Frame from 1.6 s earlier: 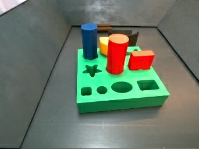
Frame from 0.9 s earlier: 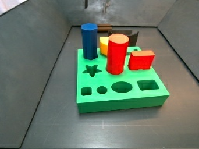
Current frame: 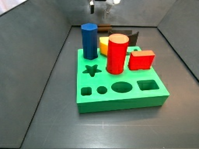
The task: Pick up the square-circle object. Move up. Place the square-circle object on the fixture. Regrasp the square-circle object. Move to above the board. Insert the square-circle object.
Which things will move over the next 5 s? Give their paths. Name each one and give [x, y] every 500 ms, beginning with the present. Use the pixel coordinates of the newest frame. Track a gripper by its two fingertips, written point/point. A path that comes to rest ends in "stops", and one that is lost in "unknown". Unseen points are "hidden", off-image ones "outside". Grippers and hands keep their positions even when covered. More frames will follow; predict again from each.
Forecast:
gripper: [106, 19]/[94, 14] [104, 23]/[94, 18] [99, 26]/[92, 20] [95, 27]/[91, 22] [95, 32]/[90, 26] [91, 35]/[87, 29] [92, 36]/[89, 30] [93, 35]/[91, 31] [94, 33]/[92, 30] [92, 33]/[90, 31] [92, 28]/[90, 26]

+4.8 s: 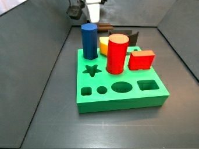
brown two-legged square-circle peg: [99, 27] [99, 21] [99, 14] [99, 10] hidden hidden hidden hidden [124, 1] [127, 4] [126, 6]
gripper: [92, 31]/[90, 29] [92, 24]/[90, 22] [93, 17]/[91, 15] [92, 10]/[90, 8] outside outside outside outside [132, 5]/[122, 6] [134, 6]/[123, 7] [133, 6]/[123, 6]

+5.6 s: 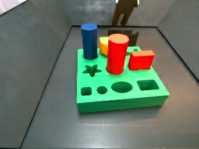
brown two-legged square-circle peg: [125, 8] [124, 17] [123, 30] [124, 34] stops
gripper: [133, 6]/[123, 6] [132, 16]/[122, 16] [130, 30]/[121, 30] [137, 28]/[116, 28] [142, 10]/[118, 10] [134, 6]/[111, 5] [120, 6]/[96, 5] [108, 22]/[86, 20] [106, 34]/[88, 28] [104, 36]/[91, 26] [102, 37]/[95, 24]

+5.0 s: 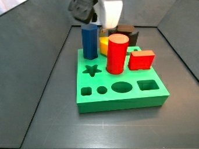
green shape-sorting board: [118, 79] [115, 79] [114, 78] [114, 77] [115, 76] [116, 76] stops
blue hexagonal peg: [90, 41] [86, 41] [87, 41] [89, 39] [92, 38] [95, 37] [96, 37] [97, 36] stops
red cylinder: [117, 54] [115, 54] [113, 53] [113, 52] [114, 51] [115, 51] [116, 50] stops
yellow block: [106, 46] [105, 46] [104, 46] [105, 44] [109, 44] [111, 43] [112, 43] [113, 43] stops
gripper: [102, 37]/[95, 24] [100, 37]/[99, 21] [104, 37]/[104, 21] [111, 37]/[111, 21] [116, 37]/[115, 21] [119, 37]/[119, 21] [122, 37]/[122, 21] [124, 37]/[123, 21] [126, 37]/[125, 21] stops

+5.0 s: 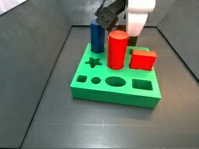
brown two-legged square-circle peg: [124, 34] [124, 34] [124, 34] [124, 30] [125, 19] [132, 6] [128, 2] [121, 1] [111, 1] [102, 1] [93, 1]
gripper: [128, 37]/[127, 21] [128, 37]/[127, 21] [128, 37]/[127, 21] [128, 37]/[127, 21] [130, 21]/[130, 14] [137, 5]/outside outside outside outside outside outside

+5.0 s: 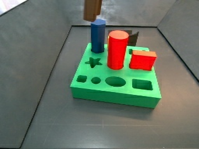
brown two-legged square-circle peg: [93, 1] [93, 2] [94, 3] [94, 7] [94, 15] [93, 25] [92, 38] [88, 43] [83, 53] [84, 57] [84, 62]
gripper: outside outside outside outside outside [100, 16]/[99, 11] [97, 32]/[99, 25] [93, 37]/[95, 30] [88, 47]/[91, 39] [90, 48]/[93, 40] [87, 57]/[90, 49]

